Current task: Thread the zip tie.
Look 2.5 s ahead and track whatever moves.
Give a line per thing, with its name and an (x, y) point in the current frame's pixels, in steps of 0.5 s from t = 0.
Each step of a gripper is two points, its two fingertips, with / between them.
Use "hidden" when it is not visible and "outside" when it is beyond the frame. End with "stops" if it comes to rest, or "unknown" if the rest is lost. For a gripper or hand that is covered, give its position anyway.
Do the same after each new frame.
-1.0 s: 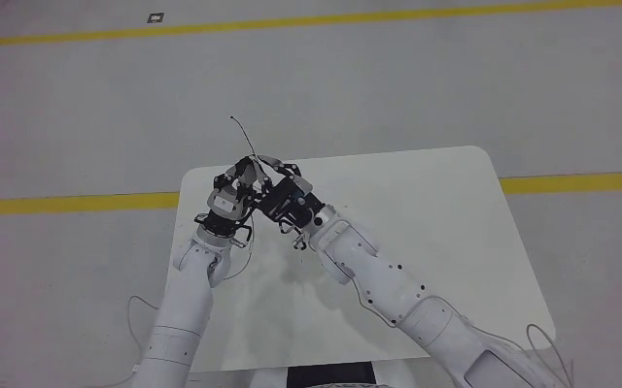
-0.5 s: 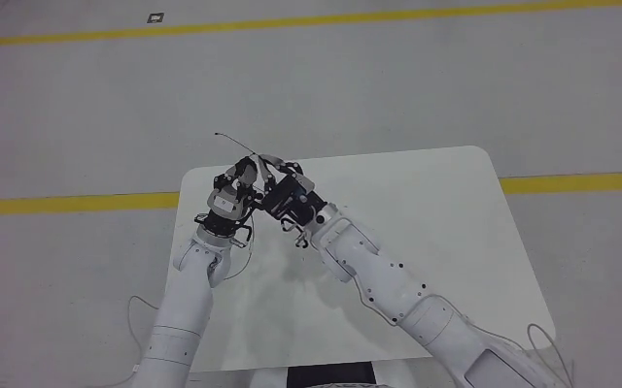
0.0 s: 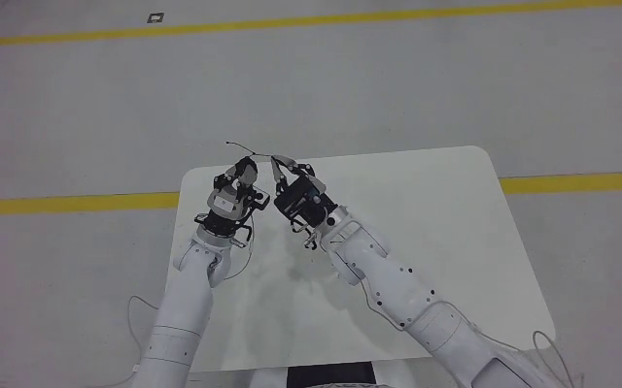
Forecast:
thin black zip tie: (253, 152) (265, 156) (263, 161) (261, 167) (259, 172) (258, 172)
robot's right gripper: (271, 157)/(272, 157) (285, 158)/(285, 158) (296, 160)/(297, 160) (300, 162)/(301, 162) (305, 164)/(306, 164) (290, 178)/(327, 147)

